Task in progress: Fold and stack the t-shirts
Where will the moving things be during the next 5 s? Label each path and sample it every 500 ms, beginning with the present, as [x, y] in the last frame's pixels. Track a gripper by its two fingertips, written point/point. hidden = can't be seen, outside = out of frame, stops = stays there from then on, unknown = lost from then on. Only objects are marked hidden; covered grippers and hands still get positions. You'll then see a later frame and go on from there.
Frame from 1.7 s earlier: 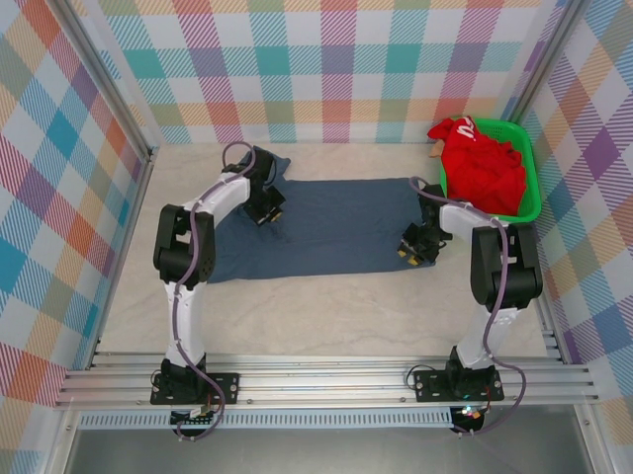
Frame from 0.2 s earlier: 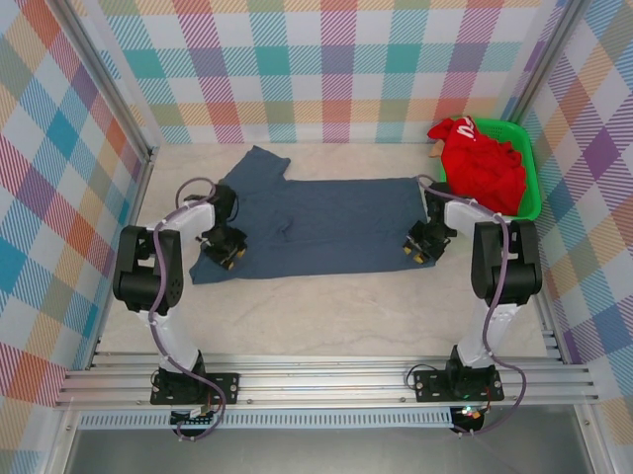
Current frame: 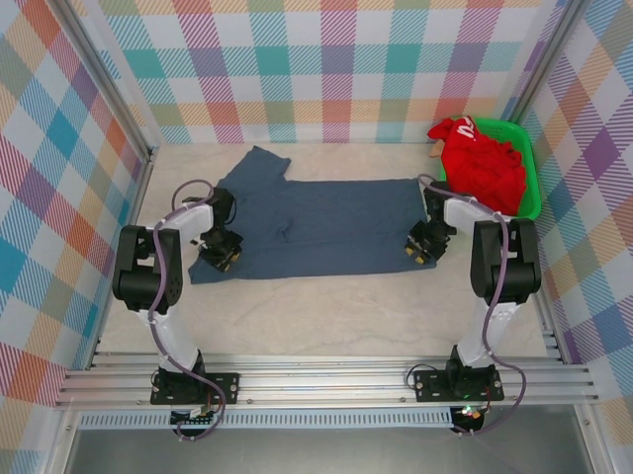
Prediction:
blue t-shirt: [307, 224] [308, 245] [307, 253] [302, 260] [299, 265] [296, 269] [293, 274] stops
robot's left gripper: [225, 268]/[231, 261] [204, 300]/[211, 294] [204, 270]/[211, 262] [217, 274]/[223, 268] [197, 309]/[203, 302] [194, 300]/[202, 292] [225, 194]/[237, 184] [234, 183]/[245, 174] [235, 181]/[246, 172] [235, 182]/[247, 174] [240, 181]/[249, 177]
robot's right gripper: [412, 255]/[417, 260] [413, 296]/[419, 300] [416, 297]/[425, 303] [410, 289]/[420, 295] [402, 299]/[412, 304] [400, 299]/[413, 304] [405, 222]/[419, 230] [408, 220]/[418, 226] [411, 227]/[414, 229] stops

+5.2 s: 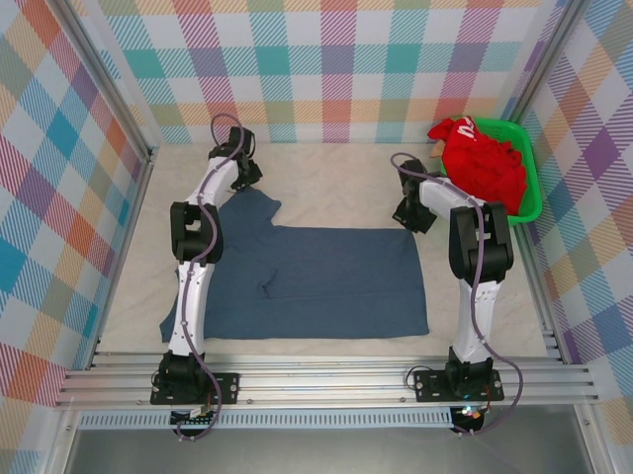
blue t-shirt: [292, 276] [292, 276] [292, 276] [292, 276] [293, 279] [297, 291] [296, 298] stops
robot's left gripper: [245, 183]/[251, 180] [237, 189]/[246, 186] [237, 192]/[243, 190] [241, 180]/[241, 180] [228, 194]/[228, 194] [190, 252]/[190, 252] [178, 281]/[178, 281] [173, 282]/[173, 282] [180, 289]/[180, 289] [183, 304]/[183, 304] [185, 305]/[188, 304]
robot's right gripper: [411, 228]/[411, 228] [411, 228]/[411, 228] [411, 228]/[411, 228] [407, 229]/[407, 229] [406, 229]/[406, 229] [419, 243]/[419, 243] [424, 259]/[424, 259] [423, 275]/[423, 275] [423, 277]/[423, 277] [426, 278]/[428, 279] [421, 274]/[422, 274]

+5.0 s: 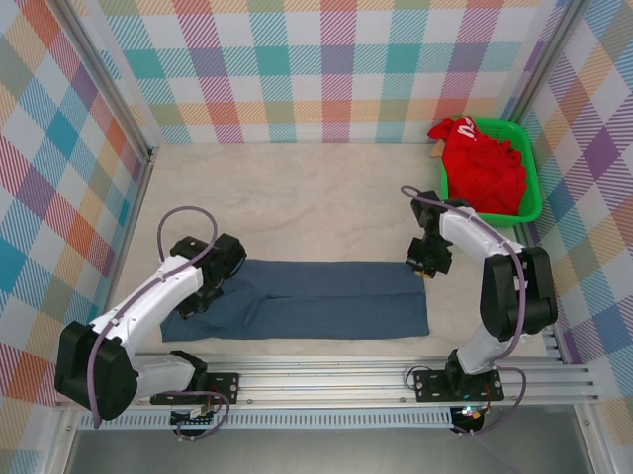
blue t-shirt: [296, 299] [296, 299] [296, 294] [295, 278] [295, 268] stops
robot's left gripper: [185, 306]/[187, 305] [181, 285]/[191, 276] [193, 266]/[198, 260] [195, 234]/[200, 230] [187, 243]/[194, 237] [202, 270]/[209, 265] [201, 266]/[202, 265] [198, 261]/[198, 261] [195, 247]/[195, 247] [196, 248]/[205, 244] [242, 278]/[248, 276]
robot's right gripper: [421, 274]/[423, 275] [408, 269]/[412, 270] [398, 267]/[402, 269] [396, 249]/[399, 251] [396, 245]/[401, 247] stops

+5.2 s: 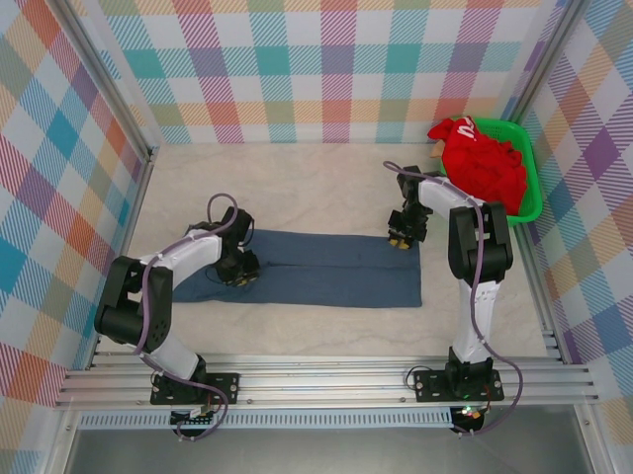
blue t-shirt: [295, 268] [295, 268] [295, 268] [300, 257] [306, 243] [303, 244] [299, 245] [299, 245] [299, 245] [298, 251] [296, 243]
robot's left gripper: [246, 280]/[252, 278] [254, 287]/[258, 286] [246, 266]/[250, 262] [232, 260]/[234, 256] [271, 191]/[273, 189] [296, 187]/[299, 185] [252, 211]/[264, 202] [250, 339]/[264, 328] [271, 336]/[274, 334] [267, 343]/[267, 342] [266, 338]/[266, 338]
robot's right gripper: [395, 244]/[400, 246] [395, 244]/[400, 246] [395, 240]/[402, 242] [393, 250]/[399, 253] [356, 304]/[362, 307] [324, 314]/[331, 317] [343, 284]/[357, 292] [340, 322]/[355, 328] [336, 331]/[340, 333] [338, 340]/[338, 340] [334, 332]/[334, 332]

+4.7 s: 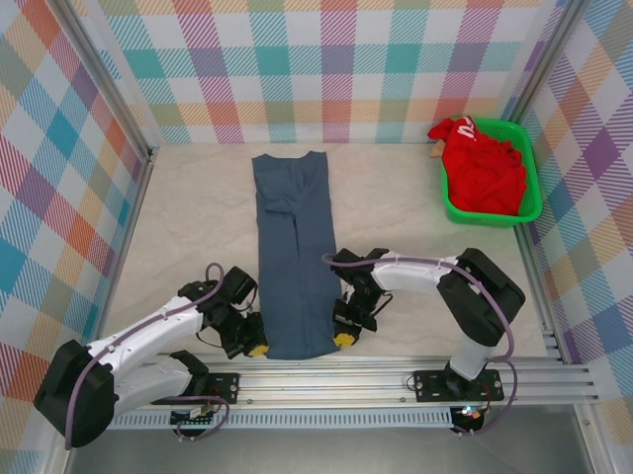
blue t-shirt: [297, 256] [295, 235] [295, 227] [295, 219] [295, 217] [295, 217] [296, 220] [303, 237] [311, 255] [317, 265] [317, 247]
robot's left gripper: [264, 351]/[264, 351] [267, 304]/[267, 304] [261, 254]/[261, 254] [260, 228]/[265, 224] [257, 235]/[261, 230] [250, 275]/[259, 265] [257, 283]/[264, 273] [267, 271]/[267, 271] [275, 300]/[275, 300] [277, 315]/[277, 315] [276, 252]/[276, 252]
robot's right gripper: [339, 344]/[339, 344] [334, 306]/[334, 306] [326, 250]/[326, 250] [323, 221]/[328, 224] [329, 218]/[334, 221] [335, 255]/[346, 262] [330, 269]/[338, 275] [335, 270]/[335, 270] [353, 300]/[353, 300] [359, 318]/[359, 318] [352, 245]/[352, 245]

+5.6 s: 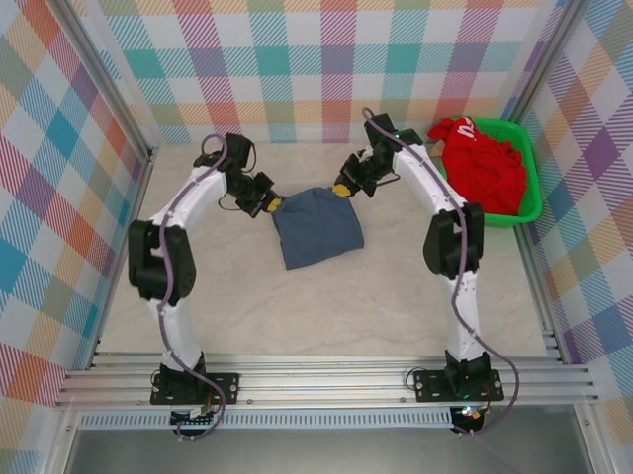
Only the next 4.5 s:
blue t-shirt: [318, 226] [310, 214] [305, 209] [305, 208] [290, 216] [245, 246] [218, 265] stops
robot's left gripper: [276, 205]/[276, 205] [265, 190]/[265, 190] [248, 198]/[259, 183] [269, 228]/[279, 217] [270, 212]/[271, 211] [216, 249]/[216, 249] [183, 244]/[201, 241] [242, 241]/[249, 238] [248, 238]/[262, 232] [236, 276]/[245, 271]
robot's right gripper: [337, 191]/[337, 191] [328, 179]/[330, 184] [336, 168]/[343, 177] [344, 184]/[349, 189] [347, 189]/[352, 194] [353, 202]/[358, 207] [353, 208]/[358, 213] [356, 214]/[361, 220] stops

